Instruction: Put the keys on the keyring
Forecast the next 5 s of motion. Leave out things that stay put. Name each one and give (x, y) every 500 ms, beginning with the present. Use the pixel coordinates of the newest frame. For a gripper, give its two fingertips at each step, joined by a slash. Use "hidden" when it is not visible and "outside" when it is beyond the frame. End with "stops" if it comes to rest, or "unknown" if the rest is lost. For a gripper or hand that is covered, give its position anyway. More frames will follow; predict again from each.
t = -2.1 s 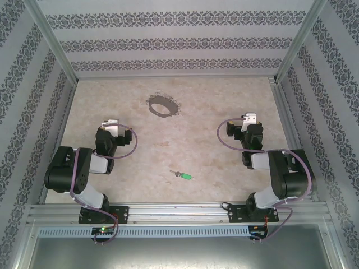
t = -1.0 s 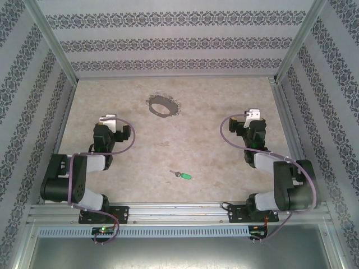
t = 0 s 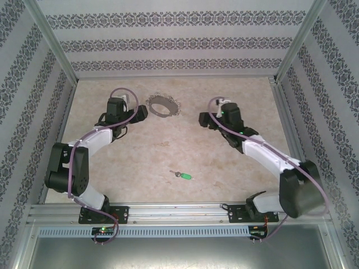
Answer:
metal oval plate with keyrings: (163, 105) (163, 105) (163, 105) (163, 105) (163, 105) (163, 105) (163, 105) (163, 105) (166, 112) (172, 119) (178, 122)
robot's left gripper: (128, 114)/(144, 110) (128, 112)/(144, 107) (128, 112)/(144, 106) (127, 111)/(143, 105) (127, 111)/(144, 105) (128, 110)/(144, 105) (129, 109)/(145, 104) (129, 108)/(145, 103) (127, 108)/(142, 101) (125, 116)/(139, 107) (136, 113)/(151, 109)
robot's right gripper: (202, 115)/(217, 116) (175, 115)/(185, 113) (168, 114)/(173, 112) (168, 114)/(171, 113) (168, 112)/(171, 111) (169, 114)/(172, 112) (170, 113)/(172, 112) (171, 113)/(172, 113) (175, 119)/(175, 119) (182, 127)/(182, 127) (183, 122)/(183, 122)

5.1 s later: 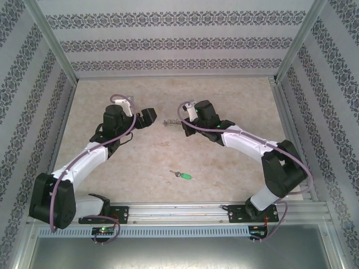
metal oval plate with keyrings: (179, 123) (188, 129) (189, 126) (187, 127) (189, 128) (185, 131) stops
robot's left gripper: (140, 114)/(155, 111) (151, 114)/(166, 115) (155, 115)/(170, 118) (164, 115)/(177, 120) (169, 115)/(181, 120) (173, 118)/(183, 123) (175, 120)/(182, 123) (179, 119)/(182, 120) (181, 120)/(183, 120) stops
robot's right gripper: (183, 122)/(184, 122) (192, 116)/(192, 116) (191, 111)/(191, 111) (192, 114)/(192, 113) (192, 113)/(192, 113) (187, 118)/(187, 118) (186, 116)/(186, 116) stops

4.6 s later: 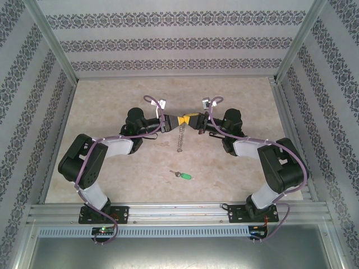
robot's left gripper: (183, 119)/(184, 120) (183, 119)/(183, 119) (181, 121)/(181, 121) (179, 120)/(179, 120) (178, 117)/(178, 117) (178, 119)/(178, 119) (181, 120)/(181, 120) (181, 121)/(181, 121) (181, 121)/(181, 122) (175, 115)/(180, 122) (175, 115)/(179, 121)
robot's right gripper: (184, 117)/(184, 117) (184, 116)/(184, 116) (195, 112)/(198, 109) (190, 122)/(193, 119) (187, 125)/(190, 122) (186, 121)/(188, 119) (183, 121)/(184, 119) (183, 121)/(184, 120) (183, 121)/(183, 121) (185, 119)/(185, 119) (187, 114)/(187, 113)

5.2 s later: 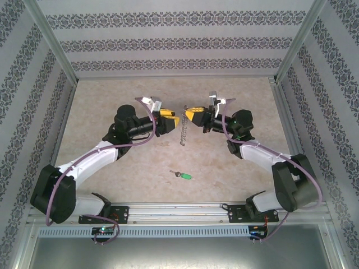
metal oval plate with keyrings: (184, 126) (181, 128) (179, 127) (179, 126) (179, 125) (179, 126) (180, 127) (173, 130) (175, 134) (175, 134) (168, 134)
robot's left gripper: (175, 114)/(179, 119) (176, 109)/(178, 113) (178, 110)/(179, 112) (178, 110)/(179, 112) (179, 110)/(179, 111) (178, 110)/(179, 111) (177, 113)/(177, 113) (172, 118)/(172, 118) (176, 123)/(176, 123) (174, 124)/(174, 124) (167, 124)/(167, 124)
robot's right gripper: (187, 112)/(187, 112) (185, 111)/(185, 111) (183, 109)/(183, 109) (181, 110)/(181, 110) (181, 109)/(181, 109) (181, 109)/(181, 109) (191, 107)/(193, 103) (205, 116)/(216, 116) (207, 130)/(221, 132) (203, 140)/(217, 141) (192, 165)/(202, 162)

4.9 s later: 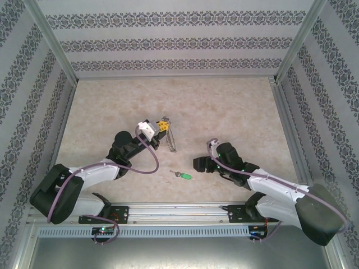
metal oval plate with keyrings: (169, 134) (161, 133) (162, 132) (162, 131) (161, 132) (160, 132) (160, 132) (160, 132) (161, 132) (161, 133) (167, 135)
key with green tag: (181, 175) (181, 175) hidden (181, 175) (181, 175) (181, 175) (181, 175) (181, 175) (181, 175) (183, 172) (194, 153)
robot's left gripper: (168, 124)/(168, 124) (160, 121)/(160, 121) (158, 121)/(158, 121) (157, 121)/(157, 121) (157, 121)/(157, 121) (157, 121)/(157, 121) (157, 121)/(157, 121) (157, 121)/(157, 121) (157, 121)/(157, 121) (157, 121)/(157, 121) (160, 122)/(160, 123)
robot's right gripper: (194, 161)/(205, 159) (184, 169)/(190, 165) (176, 173)/(189, 160) (187, 159)/(205, 149) (190, 163)/(203, 155) (183, 172)/(189, 168) (180, 175)/(184, 171) (179, 175)/(183, 171) (180, 174)/(183, 172) (181, 171)/(181, 171) (193, 148)/(193, 148)

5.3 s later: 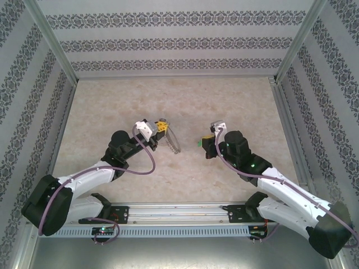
metal oval plate with keyrings: (170, 136) (176, 141) (178, 143) (180, 145) stops
key with green tag: (200, 142) (196, 135) (190, 134) (186, 136) stops
robot's left gripper: (167, 125)/(167, 125) (176, 129)/(176, 129) (180, 133)/(180, 133) (180, 134)/(180, 134) (180, 134)/(180, 134) (181, 134)/(181, 135) (181, 134)/(181, 134) stops
robot's right gripper: (202, 138)/(202, 138) (198, 131)/(198, 131) (191, 130)/(191, 130) (187, 134)/(187, 134) (184, 134)/(185, 134) (183, 133)/(183, 133) (185, 132)/(185, 131) stops

